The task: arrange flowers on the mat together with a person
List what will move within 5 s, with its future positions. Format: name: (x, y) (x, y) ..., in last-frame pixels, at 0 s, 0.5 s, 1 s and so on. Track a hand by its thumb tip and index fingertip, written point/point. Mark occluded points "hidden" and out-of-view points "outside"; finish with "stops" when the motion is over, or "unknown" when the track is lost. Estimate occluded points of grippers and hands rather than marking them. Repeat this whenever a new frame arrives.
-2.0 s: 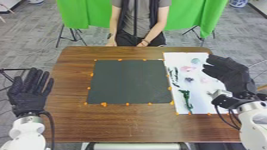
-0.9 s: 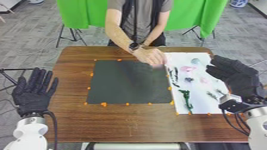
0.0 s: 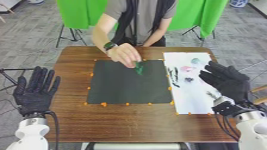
green leafy sprig: (138, 67) (105, 92) stops
thin branched stem with buds: (219, 99) (219, 99) (219, 99) (219, 99) (219, 99) (219, 99) (220, 98) (211, 89) (176, 83) (144, 85) (123, 90)
left black-gloved robot hand: (58, 78)/(52, 71) (59, 78)/(53, 71) (61, 78)/(55, 72) (61, 79)/(55, 73) (61, 80)/(55, 74) (61, 81)/(55, 75) (63, 82)/(57, 75) (64, 82)/(58, 76) (72, 81)/(68, 75) (84, 76)/(80, 70) (94, 70)/(91, 65)
right black-gloved robot hand: (199, 75)/(201, 72) (194, 73)/(195, 69) (197, 73)/(198, 69) (208, 83)/(216, 78) (228, 90)/(244, 82) (230, 97)/(243, 90) (224, 102)/(228, 99) (215, 95)/(218, 93) (182, 86)/(185, 84) (149, 87)/(153, 84) (127, 92)/(131, 88)
human hand with watch on the left: (134, 65)/(139, 61) (103, 88)/(107, 88) (108, 53)/(106, 57) (111, 48)/(108, 51) (112, 46)/(109, 49) stops

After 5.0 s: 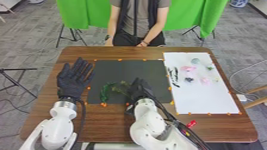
dark green forked sprig: (174, 77) (174, 77) (174, 77) (174, 77) (174, 77) (174, 77) (174, 77) (174, 77) (174, 77) (166, 81) (156, 86)
left black-gloved robot hand: (94, 70)/(91, 65) (91, 73)/(88, 67) (87, 75)/(83, 69) (78, 78)/(75, 71) (74, 79)/(70, 73) (71, 80)/(67, 73) (69, 81)/(64, 74) (66, 81)/(62, 74) stops
right black-gloved robot hand: (127, 92)/(131, 88) (125, 93)/(129, 89) (124, 95)/(129, 90) (126, 94)/(133, 88) (137, 88)/(143, 82) (153, 77)/(156, 73) (169, 67)/(169, 63) (186, 63)/(186, 59) (205, 64)/(206, 58) (206, 66)/(207, 60) (203, 70)/(203, 64)
human hand with watch on the left: (112, 47)/(109, 50) (112, 47)/(109, 50) (112, 47)/(109, 50) (112, 47)/(109, 50) (112, 47)/(109, 50) (112, 47)/(109, 50) (112, 47)/(109, 50) (120, 47)/(119, 48) (132, 47)/(135, 46) (138, 60)/(142, 58) (142, 76)/(145, 75)

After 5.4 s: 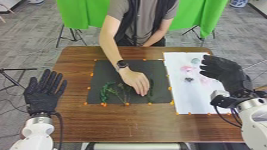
dark blue-purple flower: (189, 80) (189, 80) (189, 80) (189, 80) (189, 80) (189, 81) hidden hidden hidden (94, 87) (97, 91)
left black-gloved robot hand: (65, 81)/(61, 74) (65, 81)/(61, 74) (64, 80)/(60, 73) (64, 83)/(61, 76) (65, 85)/(61, 79) (65, 86)/(62, 80) (64, 86)/(60, 80) (65, 85)/(62, 78) (67, 83)/(64, 76) stops
right black-gloved robot hand: (200, 72)/(200, 67) (195, 74)/(195, 69) (201, 74)/(199, 69) (196, 80)/(193, 72) (191, 87)/(187, 75) (186, 85)/(184, 79) (154, 83)/(151, 76) (115, 84)/(111, 77) (93, 86)/(89, 78) (95, 87)/(92, 80) (94, 87)/(91, 78)
human hand with watch on the left: (145, 89)/(149, 88) (143, 81)/(146, 80) (114, 41)/(111, 45) (113, 44)/(110, 47) (112, 47)/(109, 50) stops

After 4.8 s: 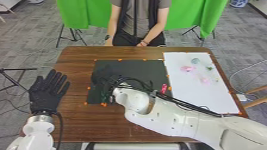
small pink flower: (204, 80) (204, 80) hidden (204, 80) (204, 80) (204, 80) (186, 79) (140, 75) (111, 75) (108, 78) (108, 78)
left black-gloved robot hand: (68, 82)/(65, 76) (66, 84)/(63, 78) (63, 87)/(59, 81) (60, 89)/(56, 82) stops
right black-gloved robot hand: (95, 87)/(92, 80) (92, 84)/(88, 75) (121, 59)/(115, 52) (174, 53)/(172, 48) (197, 64)/(197, 58) (199, 71)/(199, 66) (198, 77)/(198, 71) (194, 78)/(195, 73) (191, 81)/(191, 76) (192, 83)/(192, 78) (207, 73)/(208, 64)
human hand with watch on the left: (112, 47)/(109, 50) (113, 47)/(109, 50) (113, 47)/(109, 50) (112, 47)/(109, 50) (136, 56)/(135, 58) (176, 70)/(178, 72) (182, 77)/(185, 79) (138, 73)/(138, 76) (108, 62)/(107, 66) (105, 45)/(102, 51) (114, 46)/(110, 49)

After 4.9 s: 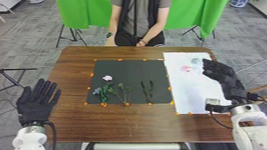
pale yellow flower: hidden (217, 80) (217, 80) (217, 80) (217, 80) (213, 80) (185, 74) (146, 74) (130, 78) (120, 84) (116, 89)
left black-gloved robot hand: (59, 90)/(55, 83) (60, 90)/(55, 84) (61, 90)/(56, 83) (61, 90)/(57, 83) (63, 92)/(58, 85) (64, 93)/(59, 86) (63, 93)/(59, 87) (64, 92)/(59, 86) (67, 92)/(62, 85) (71, 91)/(66, 84) (73, 91)/(67, 84)
right black-gloved robot hand: (203, 73)/(204, 68) (214, 74)/(217, 62) (217, 77)/(222, 66) (218, 84)/(220, 75) (216, 85)/(216, 76) (212, 83)/(212, 78) (185, 76)/(182, 72) (148, 76)/(144, 71) (133, 80)/(129, 75) (124, 85)/(120, 80) (120, 88)/(114, 80)

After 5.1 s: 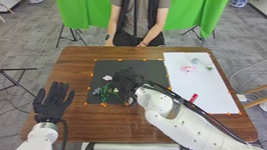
large pink flower: (188, 69) (188, 69) (188, 69) (184, 64) (181, 59) (164, 65) (137, 78) (126, 83) stops
left black-gloved robot hand: (73, 91)/(67, 84) (70, 89)/(65, 82) (62, 85)/(56, 78) (62, 84)/(56, 77) (62, 83)/(55, 77) (62, 83)/(55, 76) (62, 83)/(55, 77) (63, 83)/(56, 77) (65, 83)/(58, 77) (66, 84)/(61, 78) (69, 87)/(63, 80)
right black-gloved robot hand: (119, 88)/(113, 80) (123, 64)/(116, 53) (198, 43)/(197, 38) (200, 55)/(199, 50) (202, 67)/(201, 63) (198, 72)/(197, 68) (190, 72)/(189, 68) (191, 70)/(192, 64) (199, 67)/(203, 56) (206, 65)/(212, 52) (209, 69)/(211, 60)
human hand with watch on the left: (113, 47)/(109, 50) (113, 47)/(109, 50) (113, 47)/(109, 50) (139, 51)/(139, 52) (166, 56)/(168, 55) (158, 49)/(160, 49) (127, 36)/(127, 39) (114, 34)/(112, 38) (113, 41)/(110, 45) (112, 47)/(109, 50) (112, 47)/(109, 50)

